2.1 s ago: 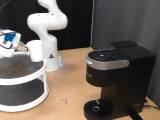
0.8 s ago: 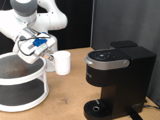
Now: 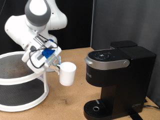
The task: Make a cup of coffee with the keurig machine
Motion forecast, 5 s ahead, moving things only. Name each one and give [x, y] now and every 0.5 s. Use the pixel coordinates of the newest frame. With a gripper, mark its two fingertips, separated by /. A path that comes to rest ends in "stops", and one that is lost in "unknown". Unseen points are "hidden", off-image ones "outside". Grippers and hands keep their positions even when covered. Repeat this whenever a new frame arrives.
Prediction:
white mug: [67, 74] [72, 87] [81, 93] [91, 96] [94, 100] [95, 102] stops
robot gripper: [58, 70]/[59, 67] [64, 83]/[65, 80] [72, 89]/[74, 86] [82, 93]/[83, 90] [85, 97]/[87, 93] [85, 99]/[87, 94] [78, 98]/[82, 88] [72, 93]/[76, 79] [70, 85]/[72, 71] [73, 69]/[73, 57] [75, 59]/[74, 48]

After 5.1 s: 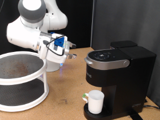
robot gripper: [75, 57]/[74, 46] [81, 40]/[78, 34] [85, 28]/[82, 24] [94, 24]/[91, 21] [102, 24]/[96, 21] [106, 27]/[95, 23] [111, 29]/[94, 25] [114, 36]/[98, 31] [111, 42]/[98, 36] [104, 48]/[98, 44] [100, 54]/[98, 52]

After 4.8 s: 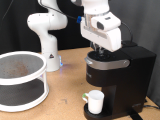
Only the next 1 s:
robot gripper: [101, 53]/[98, 51] [100, 56]/[98, 55] [100, 57]/[98, 55]

